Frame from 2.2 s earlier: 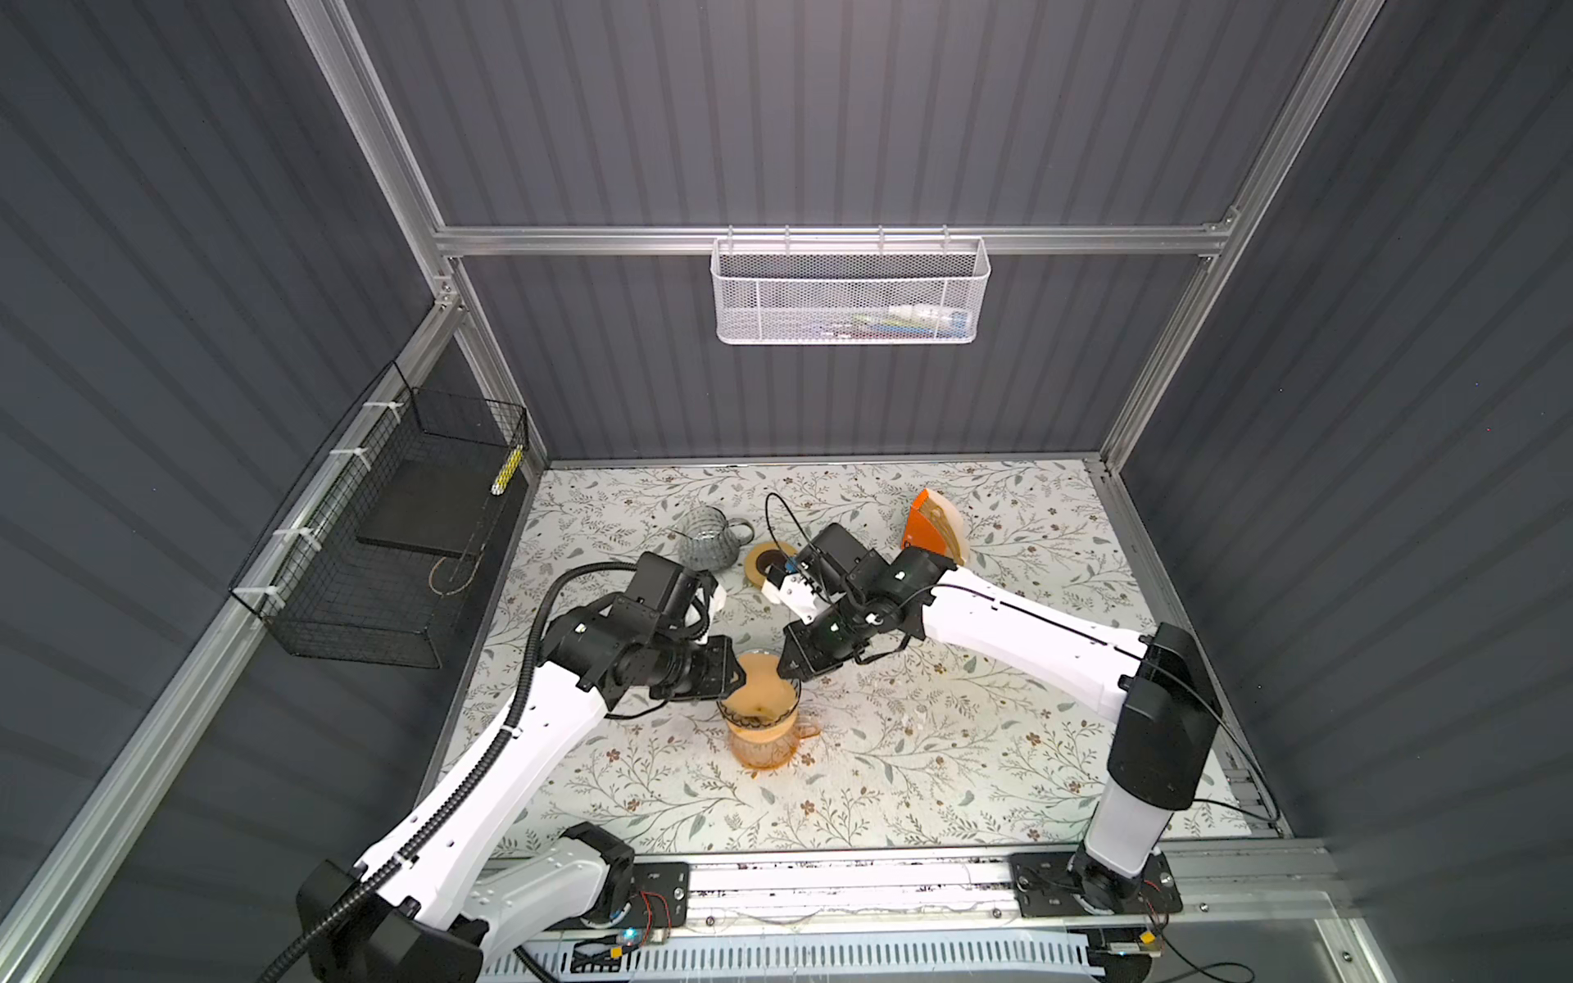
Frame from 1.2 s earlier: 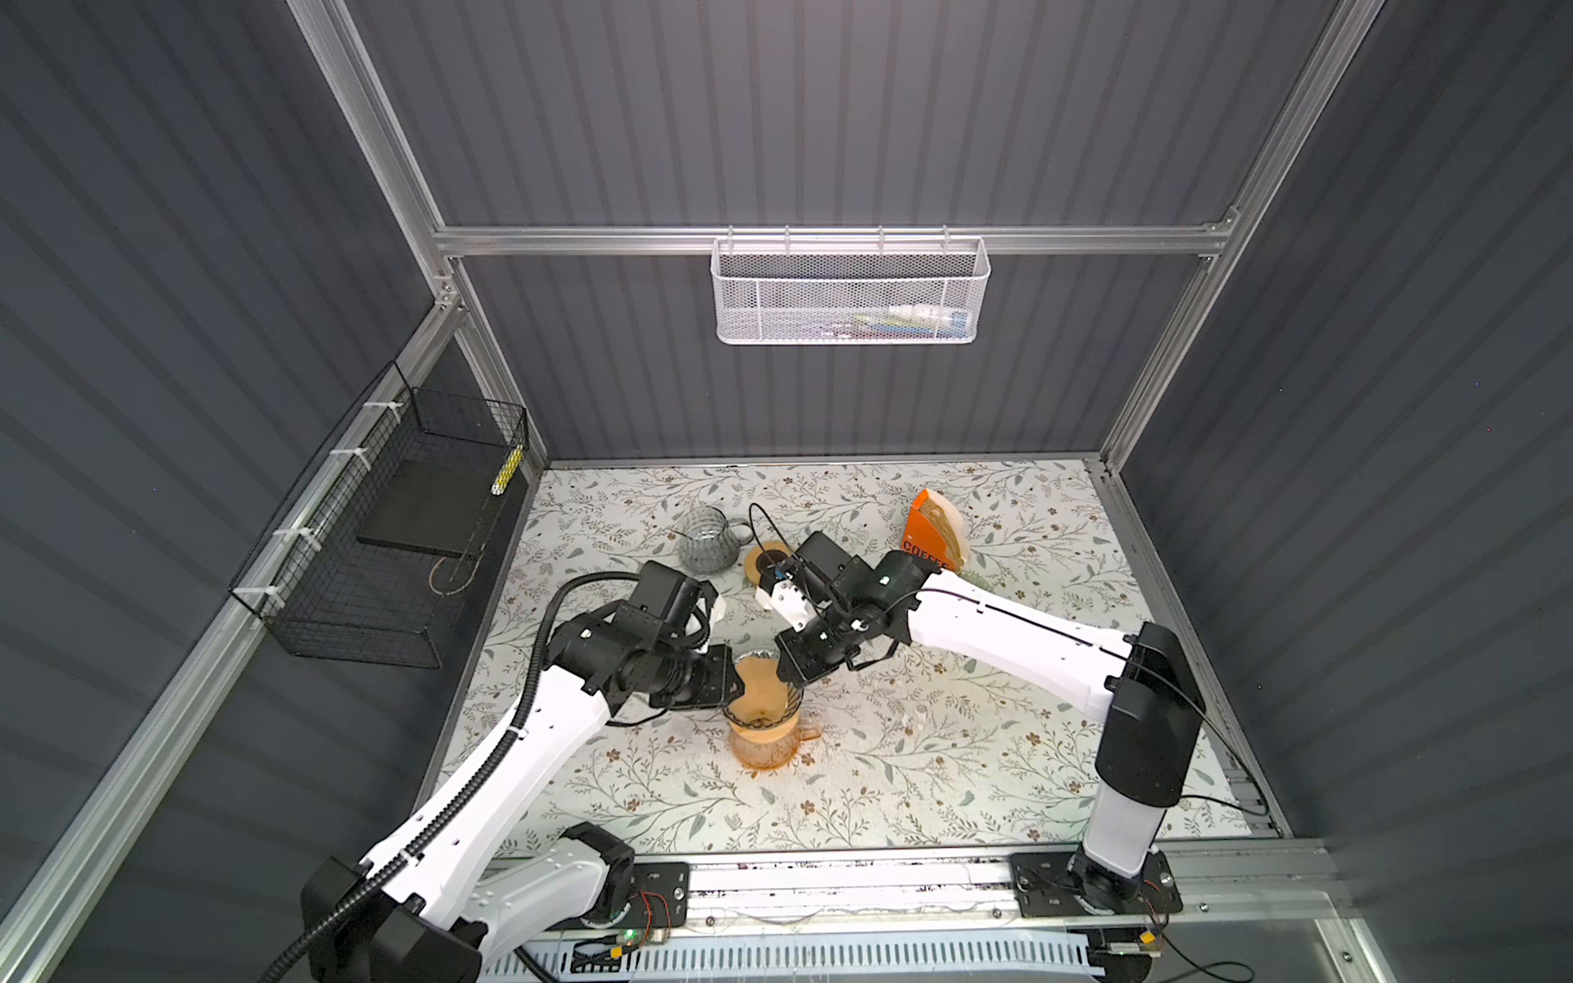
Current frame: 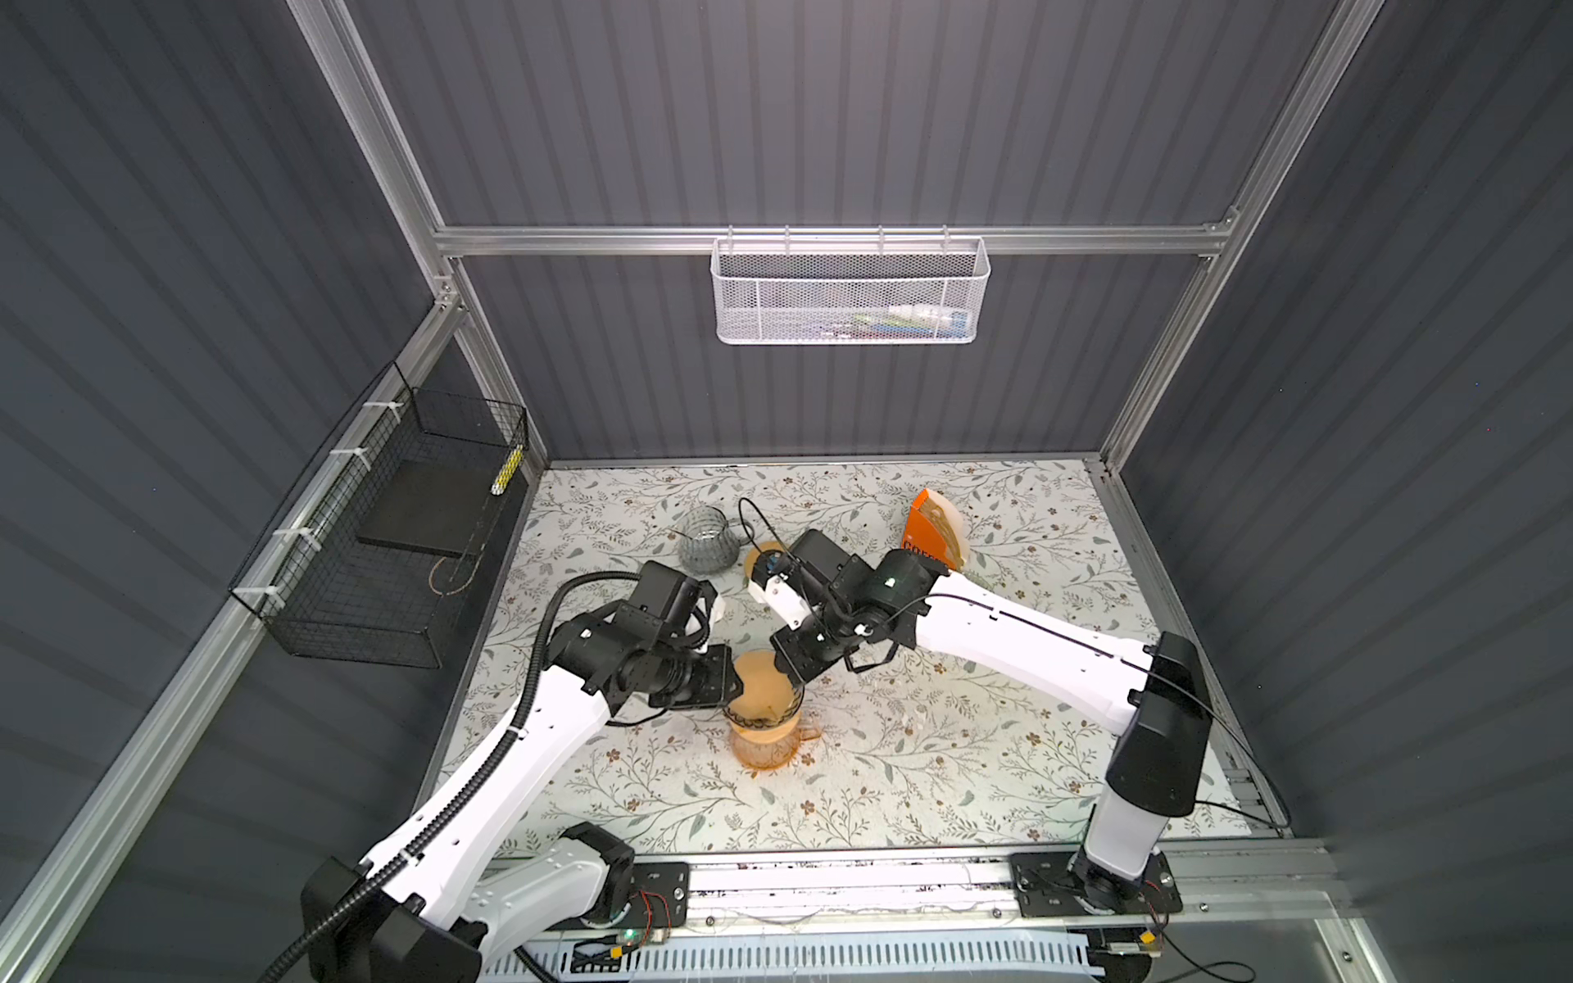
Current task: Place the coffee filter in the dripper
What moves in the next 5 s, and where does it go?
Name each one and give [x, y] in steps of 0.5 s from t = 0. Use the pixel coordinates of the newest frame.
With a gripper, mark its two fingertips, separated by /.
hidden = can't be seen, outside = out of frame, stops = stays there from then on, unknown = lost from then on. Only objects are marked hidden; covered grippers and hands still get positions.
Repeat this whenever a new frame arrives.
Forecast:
robot's left gripper: [728, 685]/[742, 684] [728, 685]/[742, 684] [728, 685]/[742, 684] [727, 684]/[741, 684] [728, 684]/[742, 684] [730, 683]/[744, 682] [726, 679]/[740, 678] [722, 675]/[736, 674] [719, 668]/[733, 667] [726, 608]/[740, 605] [715, 557]/[730, 549]
robot's right gripper: [777, 668]/[779, 667] [785, 666]/[786, 666] [781, 667]/[782, 667] [779, 672]/[780, 671] [789, 677]/[790, 677] [788, 676]/[789, 676] [789, 675]/[790, 674] [789, 674]/[789, 674] [789, 667]/[790, 667] [805, 620]/[805, 620] [810, 565]/[814, 563]

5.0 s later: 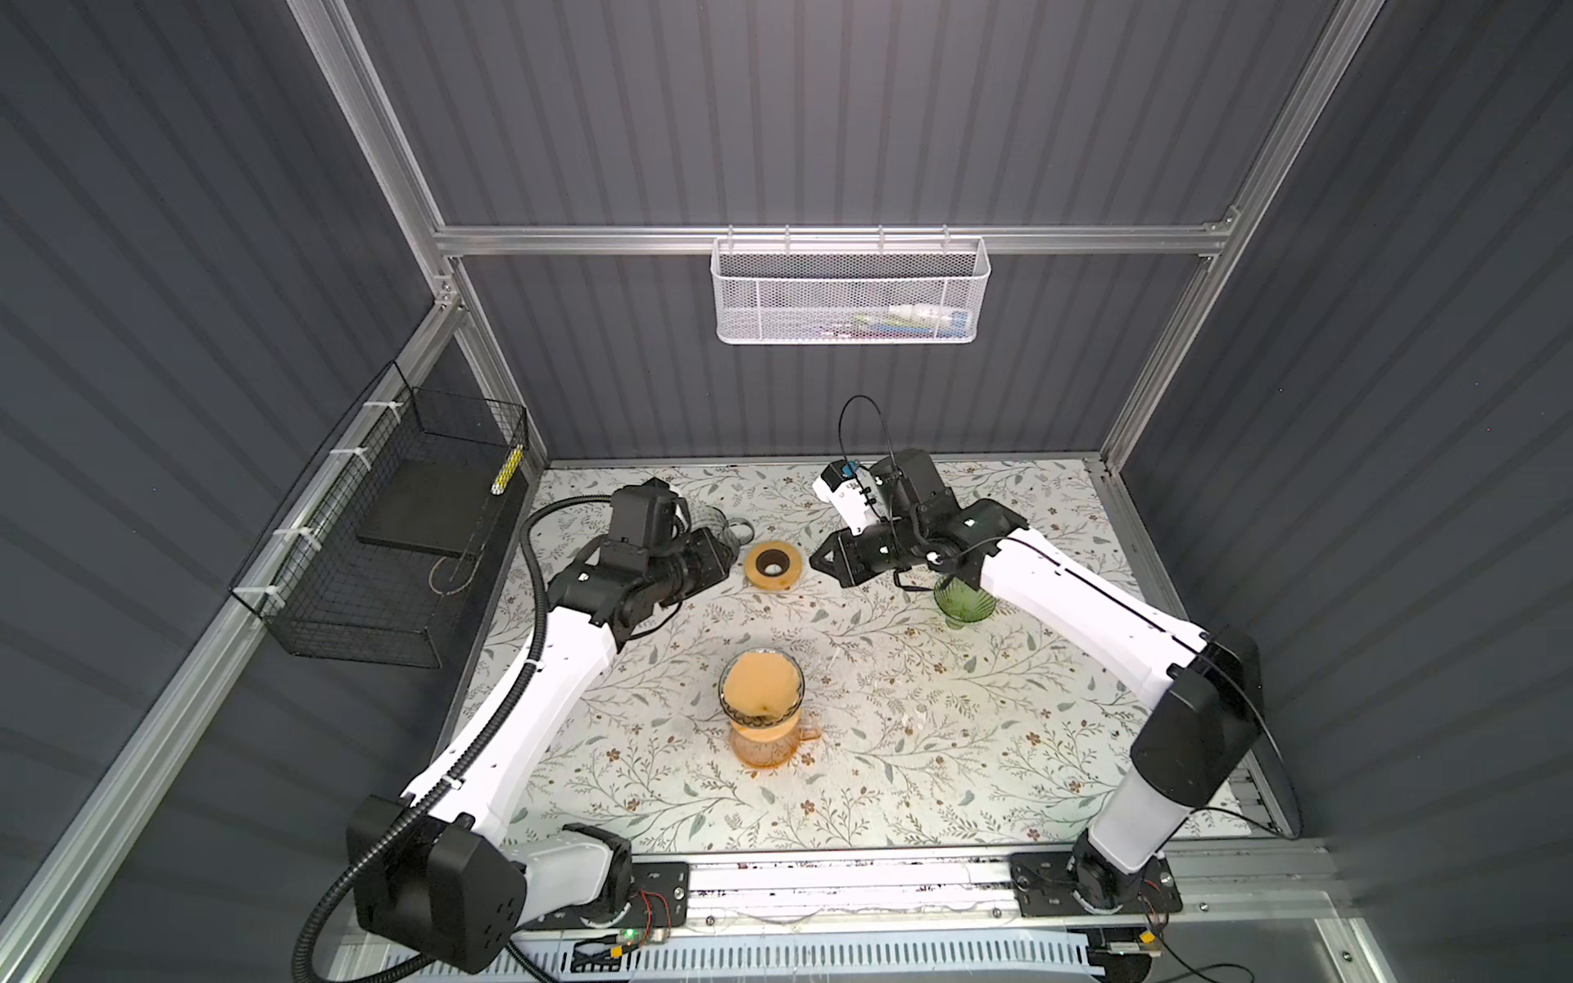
robot's left gripper: [715, 557]/[729, 549] [681, 538]/[694, 529] [668, 533]/[680, 523] [674, 537]/[686, 527] [676, 541]/[687, 531] [675, 546]/[687, 537] stops
robot's right gripper: [810, 565]/[814, 563] [777, 525]/[780, 524] [755, 521]/[761, 522] [746, 517]/[753, 519] [740, 514]/[747, 517] [734, 534]/[741, 536] [720, 528]/[727, 530] [736, 539]/[754, 534] [729, 554]/[747, 544] [721, 556]/[740, 545] [711, 566]/[728, 556]

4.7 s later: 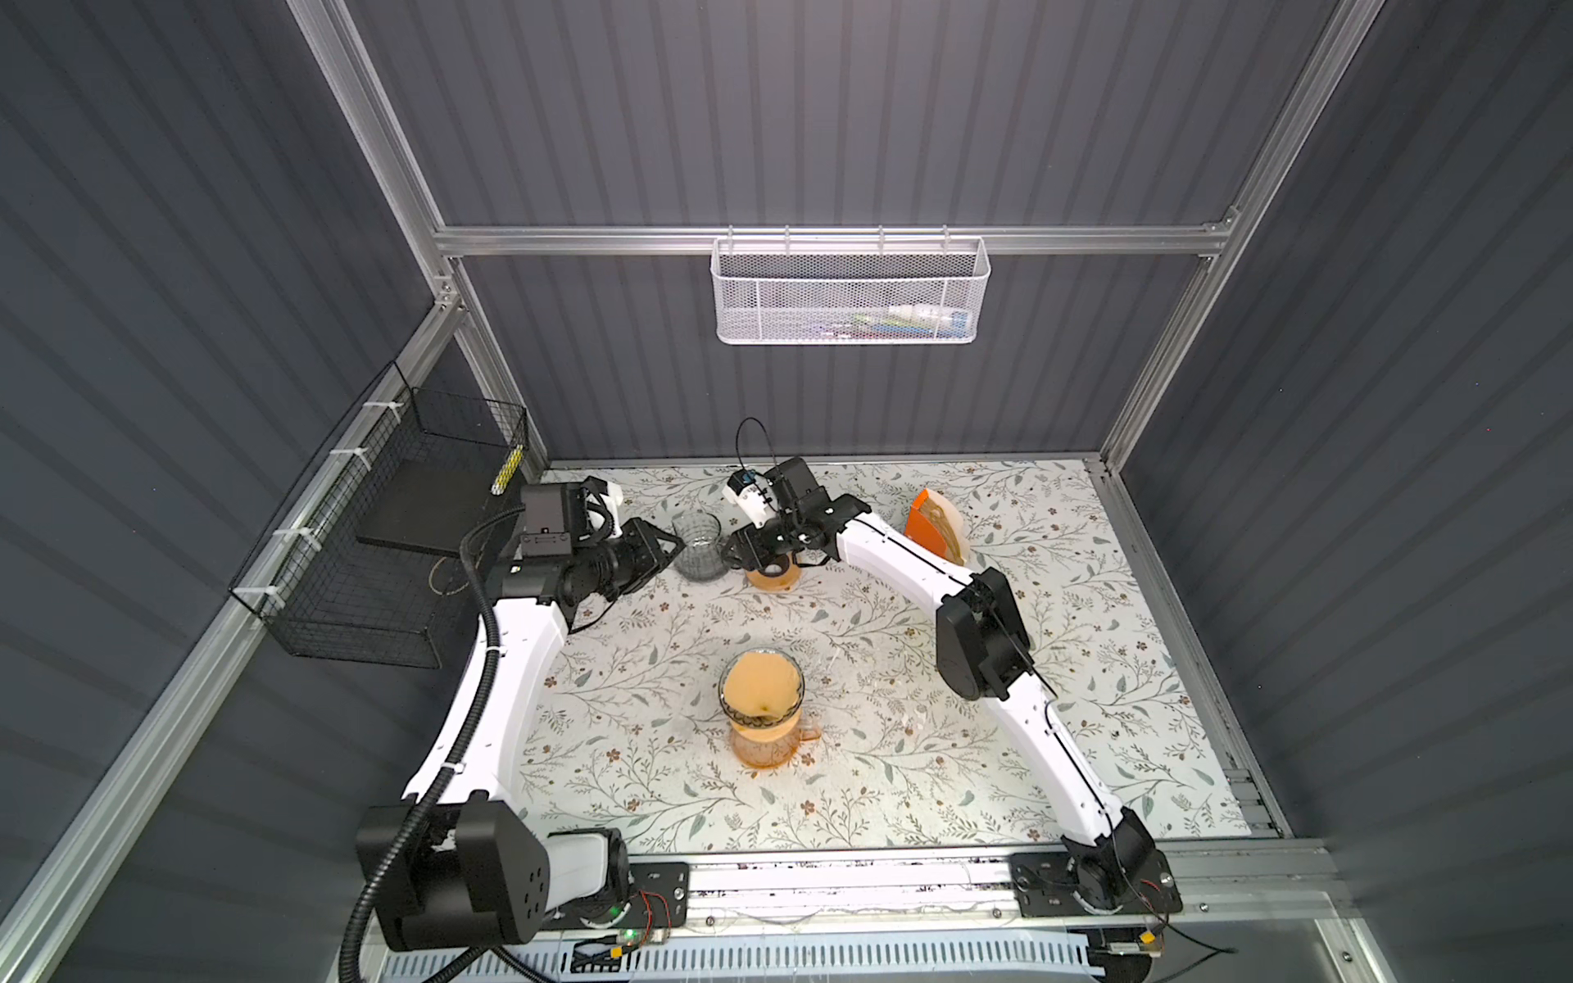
grey glass pitcher: [703, 546] [701, 547] [700, 548] [700, 548] [703, 543] [703, 543] [709, 535] [730, 523] [798, 531] [859, 580] [884, 639]
robot's left gripper: [666, 550]/[679, 541] [666, 551]/[679, 541] [666, 551]/[679, 542] [666, 551]/[679, 542] [666, 551]/[679, 542] [664, 551]/[678, 542] [661, 554]/[675, 545] [659, 554]/[674, 546] [669, 535]/[684, 527] [677, 538]/[692, 532] [727, 562]/[744, 558]
robot's right gripper: [719, 558]/[737, 548] [711, 569]/[727, 559] [711, 569]/[726, 559] [713, 565]/[726, 557] [717, 562]/[723, 558] [716, 564]/[722, 560] [721, 555]/[727, 551] [742, 546]/[749, 542] [812, 552]/[820, 548] [890, 614]/[898, 609] [911, 668]/[919, 662]

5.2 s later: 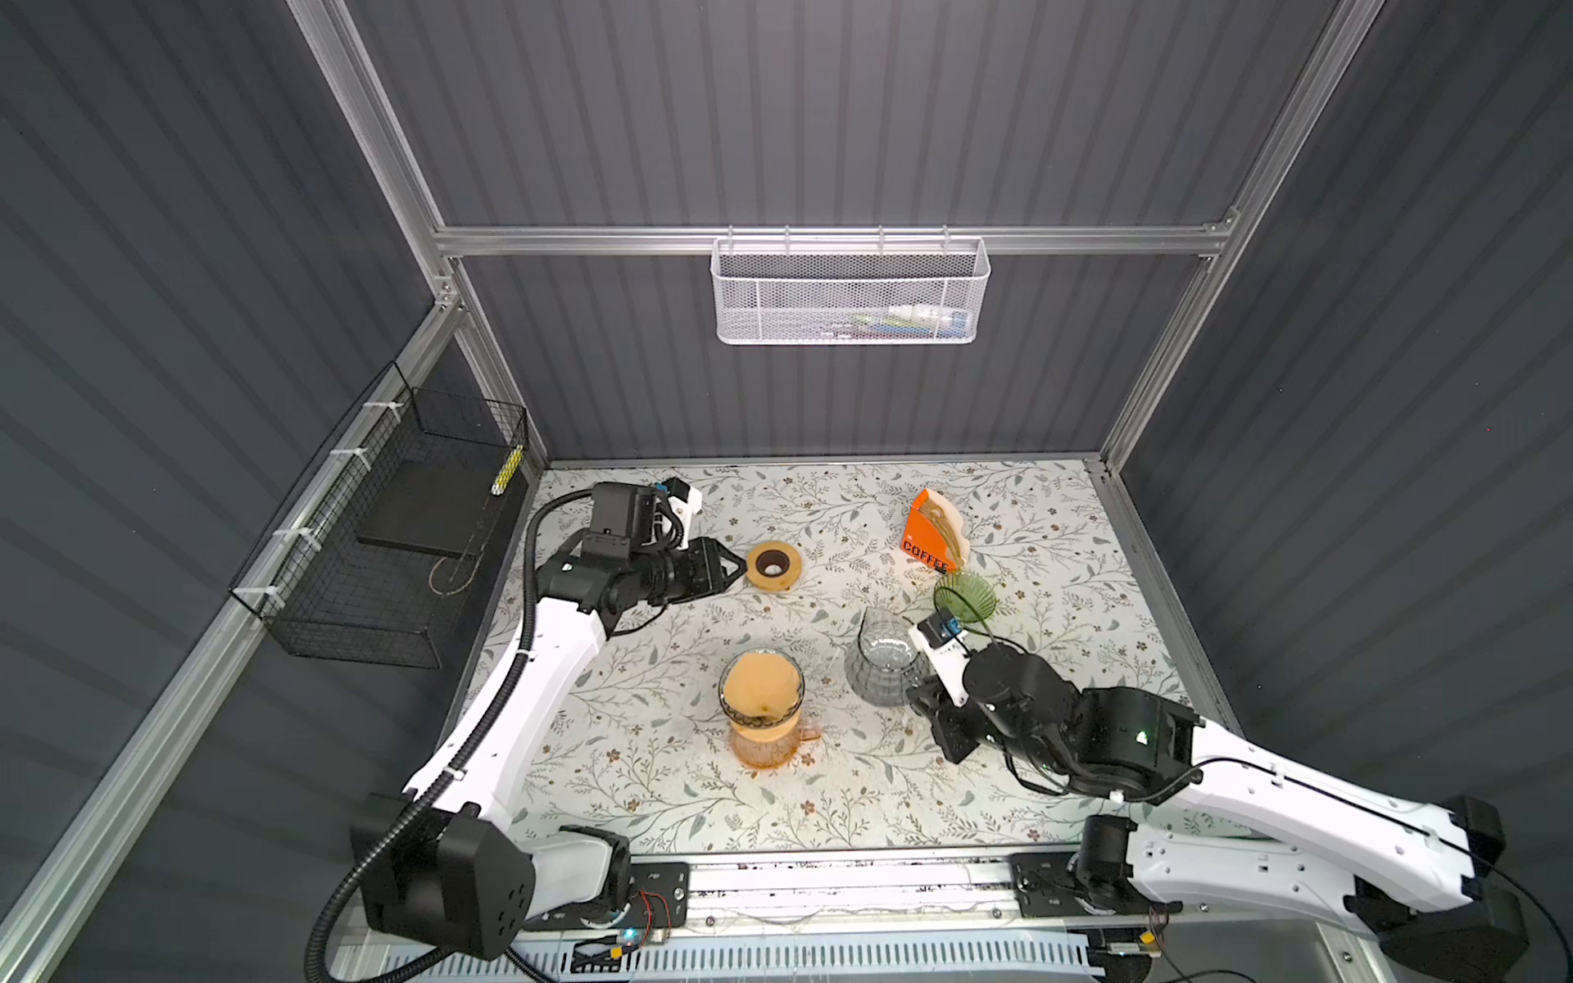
grey glass pitcher: [887, 659] [895, 700] [885, 718] [880, 723] [868, 725] [872, 725] [876, 725] stops
robot's left gripper: [727, 568]/[744, 564] [733, 591]/[751, 588] [730, 592]/[749, 590] [729, 591]/[748, 588] [732, 590]/[750, 587] [733, 592]/[752, 589] stops
robot's right gripper: [910, 692]/[919, 685] [913, 732]/[921, 726] [903, 754]/[910, 748] [893, 755]/[901, 749] [884, 758]/[891, 752] [889, 756]/[897, 751] [891, 756]/[909, 746] [906, 757]/[926, 747] [918, 757]/[943, 746] [927, 749]/[956, 738] [936, 740]/[967, 730]

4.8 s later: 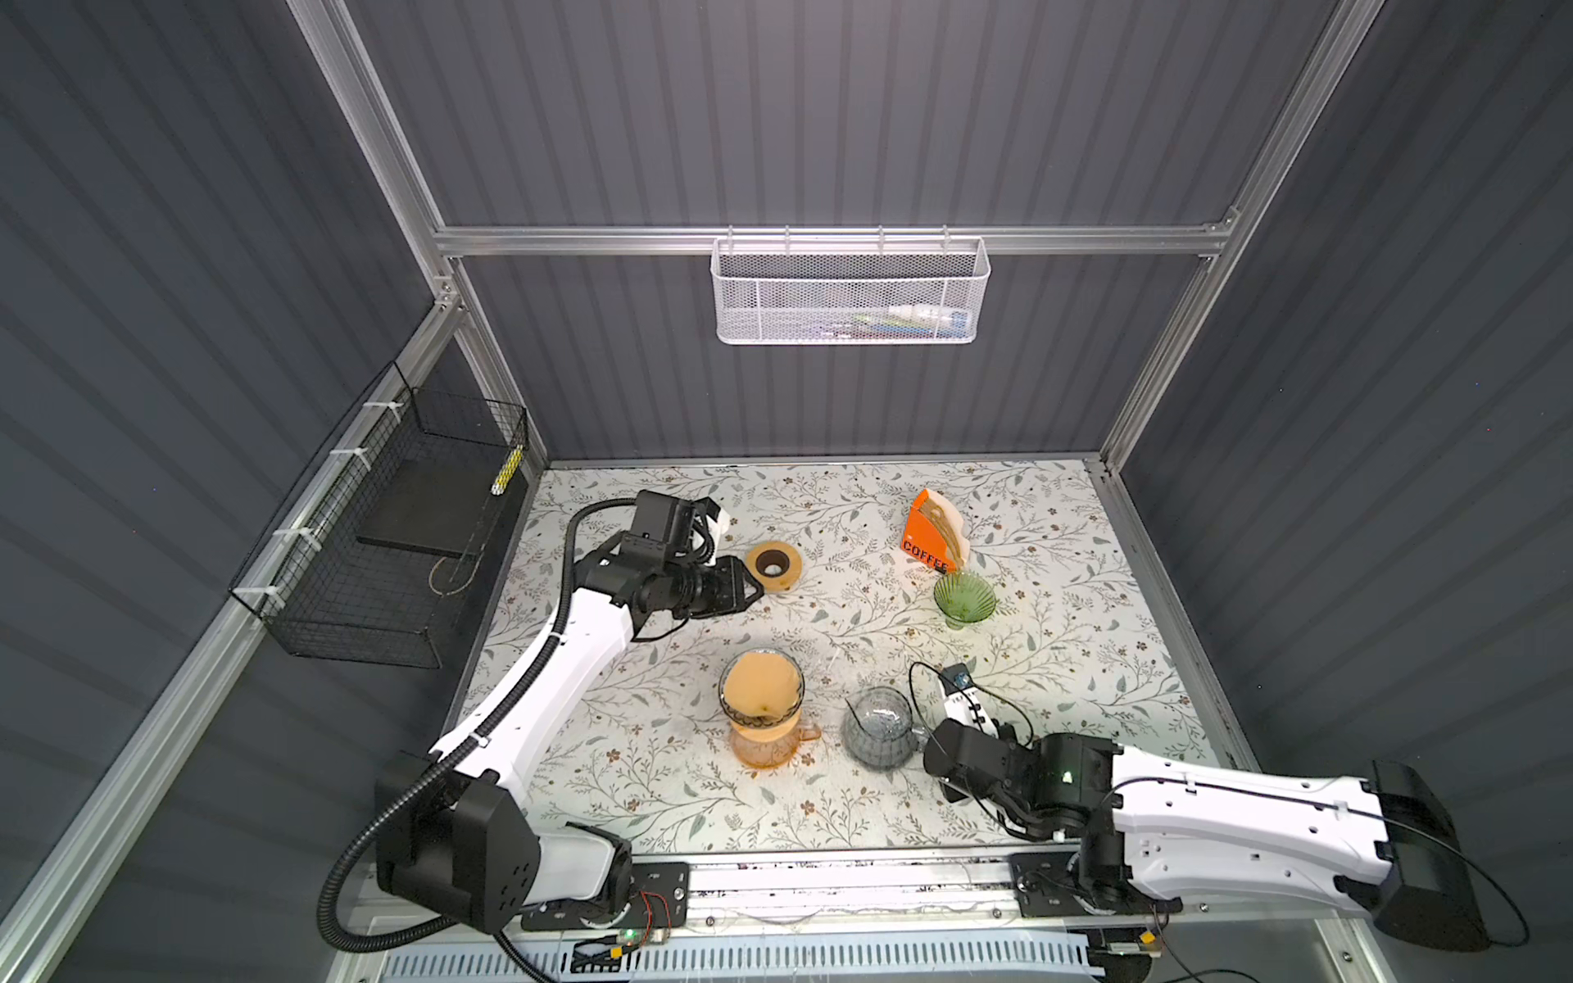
robot's left gripper: [743, 591]/[762, 588] [747, 590]/[766, 587] [750, 586]/[769, 583] [750, 585]/[769, 582] [750, 585]/[769, 582] [746, 583]/[766, 580] [746, 538]/[774, 534] [744, 548]/[777, 545] [737, 563]/[766, 560] stops
robot's right gripper: [932, 742]/[963, 732] [939, 737]/[970, 728] [942, 736]/[974, 726] [932, 742]/[962, 732] [932, 738]/[963, 730] [934, 736]/[964, 729] [947, 692]/[980, 689] [946, 649]/[979, 647] [938, 628]/[970, 627] stops

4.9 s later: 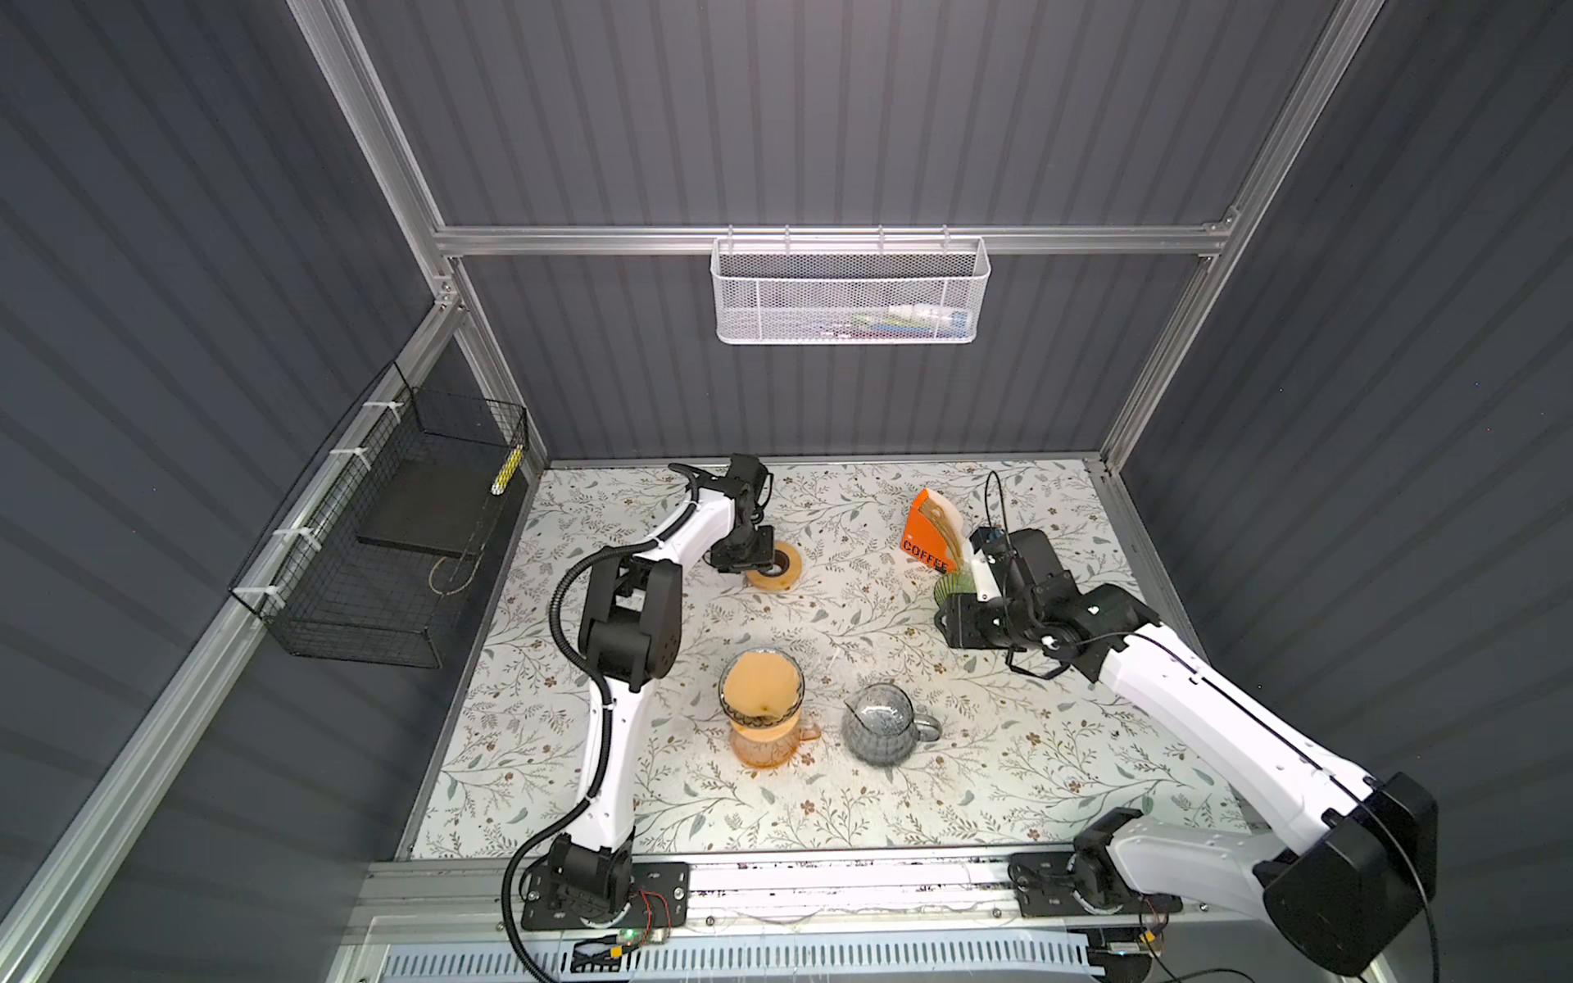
wooden ring holder: [772, 565] [772, 565] [772, 565] [775, 548] [780, 528] [803, 540] [846, 596] [879, 660] [891, 691] stops
robot's left gripper: [742, 562]/[766, 561] [745, 561]/[763, 560] [746, 561]/[761, 560] [746, 539]/[762, 538] [746, 522]/[763, 520] [774, 532]/[792, 532] [815, 582]/[834, 585] [854, 645]/[873, 652] [864, 677]/[883, 686] stops
robot's right gripper: [937, 621]/[968, 621] [937, 619]/[968, 619] [936, 614]/[967, 615] [939, 612]/[971, 612] [949, 608]/[980, 608] [962, 611]/[994, 612] [976, 617]/[1009, 620] stops

